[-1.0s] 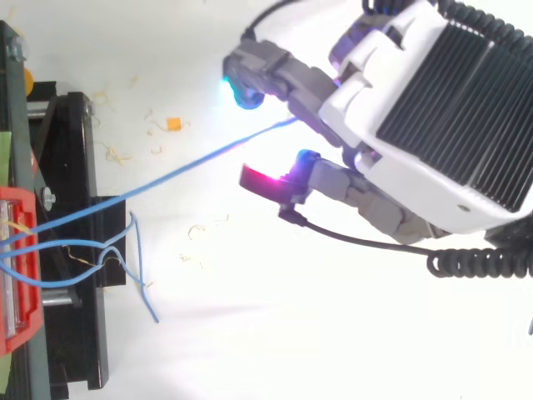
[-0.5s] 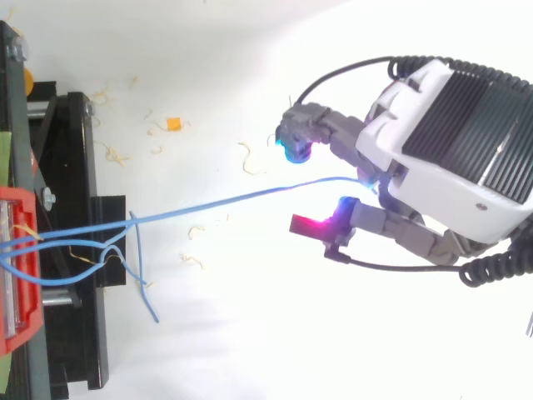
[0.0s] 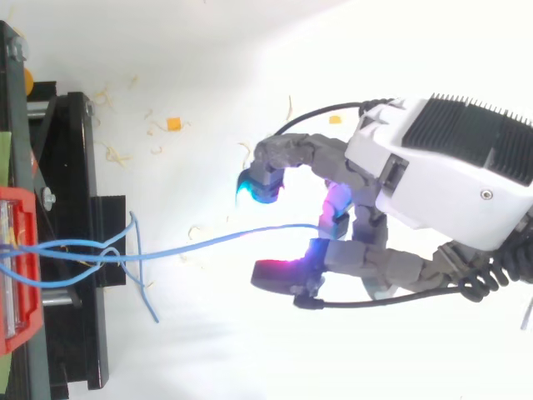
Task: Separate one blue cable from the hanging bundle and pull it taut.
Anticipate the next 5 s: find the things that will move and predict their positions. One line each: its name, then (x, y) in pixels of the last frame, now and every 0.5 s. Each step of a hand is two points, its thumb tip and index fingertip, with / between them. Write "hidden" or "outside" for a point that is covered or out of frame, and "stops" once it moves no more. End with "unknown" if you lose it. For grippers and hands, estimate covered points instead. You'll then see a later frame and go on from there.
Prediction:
blue cable: (182, 249) (182, 249) (182, 250) (182, 250) (183, 254) (184, 258) (187, 260) (193, 257) (195, 258) stops
robot hand: (256, 271)/(247, 204) (261, 278)/(254, 216) (266, 286)/(261, 227) (272, 293)/(268, 238) (275, 306)/(272, 247) (279, 319)/(276, 255) (278, 320)/(278, 260) (271, 302)/(277, 261) (270, 305)/(276, 264) (266, 306)/(271, 270) (265, 301)/(270, 267)

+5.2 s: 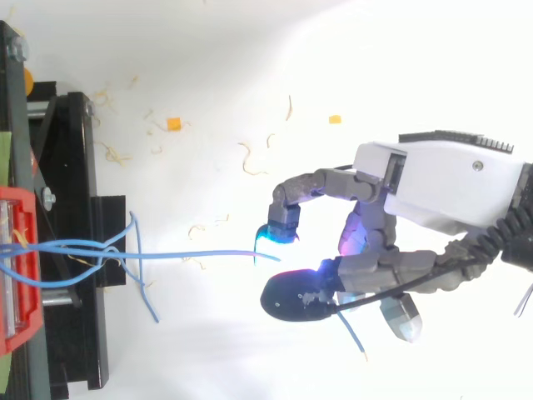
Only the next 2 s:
blue cable: (198, 253) (202, 240) (204, 232) (204, 229) (204, 227)
robot hand: (265, 297)/(271, 263) (263, 282)/(269, 250) (265, 273)/(271, 242) (266, 269)/(272, 239) (266, 267)/(272, 238)

